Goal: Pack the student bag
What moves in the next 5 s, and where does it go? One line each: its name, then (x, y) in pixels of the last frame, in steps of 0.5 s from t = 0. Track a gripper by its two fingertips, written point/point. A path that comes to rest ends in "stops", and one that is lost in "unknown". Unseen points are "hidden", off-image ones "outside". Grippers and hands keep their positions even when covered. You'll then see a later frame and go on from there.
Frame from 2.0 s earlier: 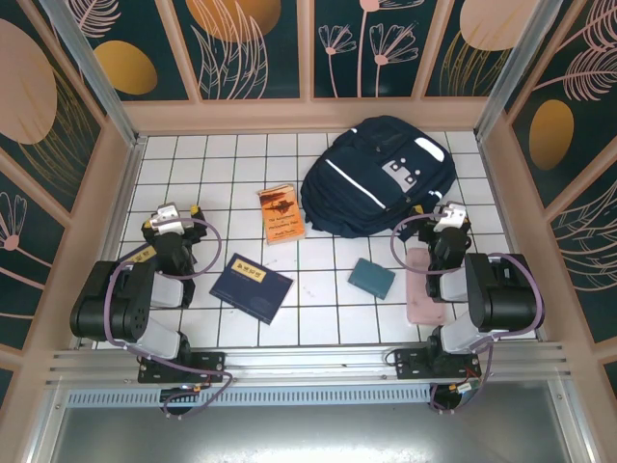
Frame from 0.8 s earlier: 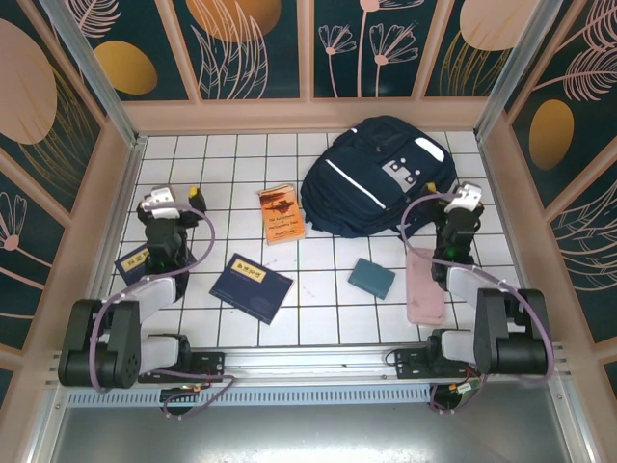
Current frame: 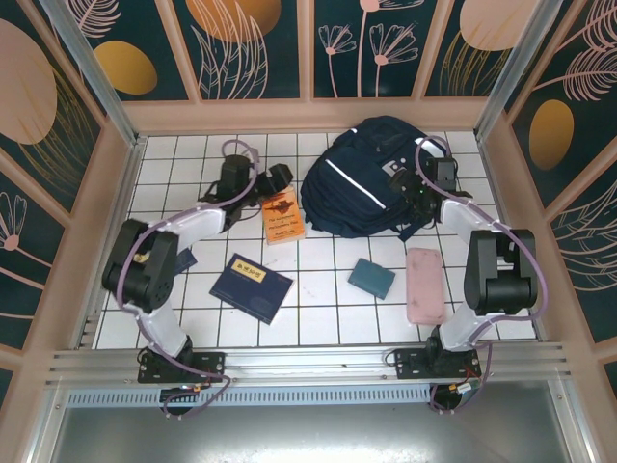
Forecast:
navy backpack: (376, 177) (376, 177) (376, 177) (376, 177) (346, 195) (335, 203) (332, 201) (327, 198) (322, 195) (319, 192) (318, 190)
orange paperback book: (281, 214) (281, 214) (226, 231) (215, 232) stops
left gripper: (285, 168)/(291, 177) (296, 177)/(302, 189) (238, 188)/(246, 200) (228, 183)/(237, 196) (229, 176)/(238, 189) (272, 174)/(278, 187) (316, 178)/(321, 194) (342, 186)/(348, 204) (368, 194)/(376, 213) (377, 197)/(383, 212) (372, 197)/(375, 205)
right gripper: (391, 182)/(401, 170) (392, 183)/(402, 171) (361, 175)/(366, 160) (308, 161)/(309, 147) (296, 174)/(300, 158) (346, 190)/(353, 175) (385, 197)/(394, 183) (391, 197)/(399, 184) stops

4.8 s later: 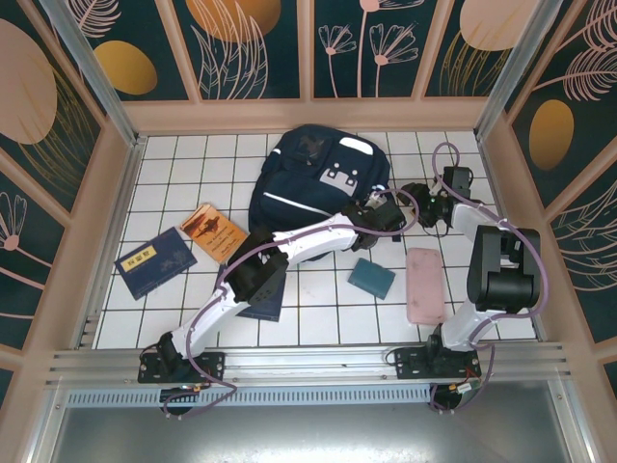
left gripper: (376, 198)/(380, 206) (365, 195)/(369, 202) (355, 193)/(358, 198) (352, 191)/(355, 196) stops
right gripper: (396, 199)/(405, 186) (390, 201)/(397, 188) (384, 203)/(389, 190) (362, 194)/(367, 183) (361, 194)/(365, 183) (361, 193)/(364, 182) (361, 190)/(363, 181) (357, 197)/(359, 188) (351, 211)/(353, 200) (346, 219)/(348, 207) (347, 209)/(349, 200)

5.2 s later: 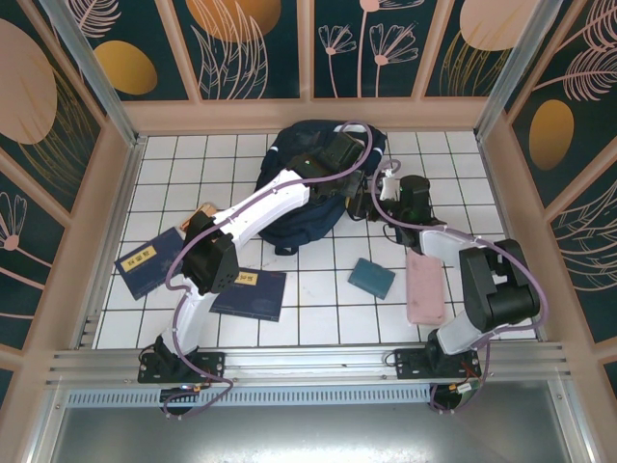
navy backpack: (317, 181) (317, 181) (317, 181) (320, 182) (328, 184) (331, 180) stops
left gripper: (352, 187)/(355, 192) (352, 187)/(355, 192) (352, 187)/(355, 192) (341, 183)/(343, 190) (315, 174)/(315, 187) (316, 187)/(311, 201) (336, 197)/(325, 208) (334, 202)/(325, 212) (329, 201)/(323, 207) (326, 199)/(322, 202) (324, 194)/(321, 200)
right gripper: (347, 205)/(349, 198) (347, 204)/(349, 199) (345, 210)/(346, 205) (348, 218)/(350, 213) (362, 221)/(364, 216) (369, 213)/(371, 208) (369, 212)/(371, 207) (368, 212)/(370, 207) (353, 223)/(355, 218) (336, 232)/(337, 227) (337, 231)/(335, 222)

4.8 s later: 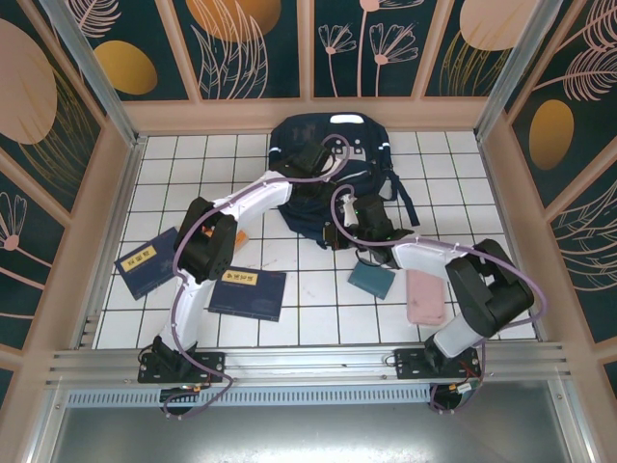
left gripper: (326, 198)/(322, 201) (322, 188)/(320, 200) (326, 195)/(326, 212) (338, 218)/(336, 233) (340, 224)/(338, 237) (340, 226)/(338, 235) (338, 227)/(338, 232) (330, 221)/(330, 225) (330, 221)/(329, 231) (336, 226)/(335, 239) (340, 229)/(338, 239)
right gripper: (325, 235)/(325, 230) (356, 225)/(350, 211) (374, 221)/(364, 202) (372, 220)/(363, 205) (370, 215)/(364, 207) (369, 214)/(364, 207) (369, 214)/(364, 207) (373, 205)/(369, 199) (378, 198)/(375, 192) (377, 193)/(374, 188) (375, 191)/(372, 186)

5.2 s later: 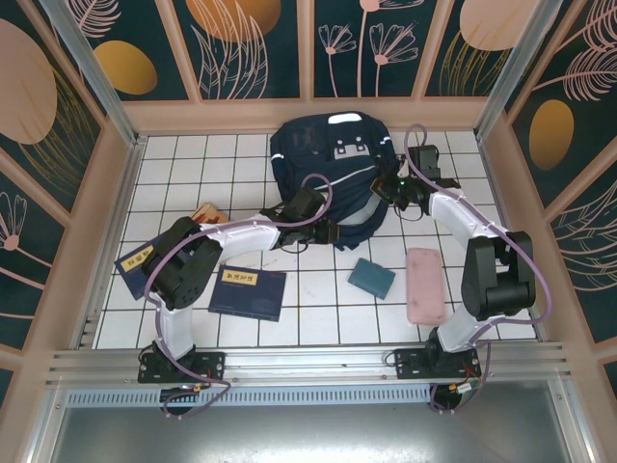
orange paperback book: (215, 232) (215, 232) (215, 232) (215, 232) (215, 232) (215, 232) (218, 231) (236, 224) (268, 221) stops
left gripper: (339, 229)/(338, 236) (335, 227)/(335, 231) (312, 219)/(312, 223) (299, 204)/(299, 207) (292, 192)/(292, 197) (276, 192)/(277, 204) (237, 199)/(242, 211) (248, 211)/(251, 222) (274, 214)/(276, 225) (247, 216)/(253, 227) (252, 218)/(256, 230)
right gripper: (375, 190)/(372, 185) (376, 192)/(373, 187) (385, 192)/(382, 187) (387, 188)/(384, 184) (385, 186)/(382, 181) (379, 186)/(379, 178) (358, 189)/(364, 175) (329, 203)/(333, 187) (316, 203)/(320, 188) (274, 207)/(276, 192) (273, 216)/(273, 201)

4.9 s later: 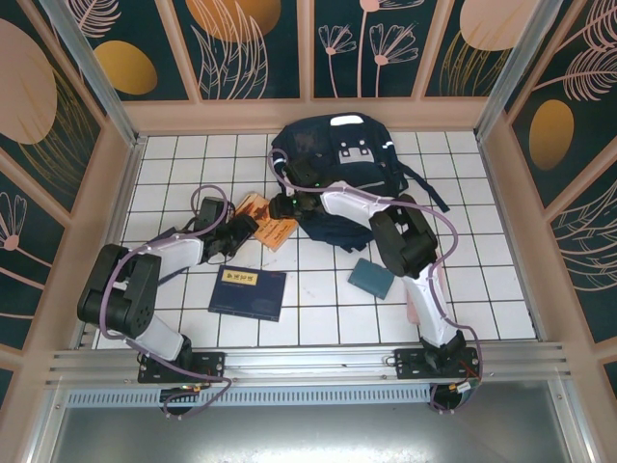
orange paperback book: (267, 221) (267, 220) (268, 219) (268, 217) (267, 213) (256, 202) (246, 179) (240, 161) (243, 162) (317, 162) (397, 173)
left gripper: (252, 218)/(256, 230) (254, 217)/(254, 234) (257, 217)/(251, 238) (261, 214)/(252, 239) (266, 210)/(257, 234) (255, 207)/(250, 222) (246, 188)/(245, 197) (241, 173)/(241, 181) (243, 167)/(242, 182) (278, 170)/(275, 187) (345, 199)/(336, 215)
right gripper: (271, 215)/(272, 201) (279, 218)/(276, 204) (288, 222)/(281, 207) (294, 225)/(283, 210) (295, 228)/(281, 211) (300, 219)/(282, 200) (294, 207)/(278, 181) (274, 197)/(266, 172) (271, 187)/(266, 172) (333, 178)/(330, 170) (405, 189)/(402, 182)

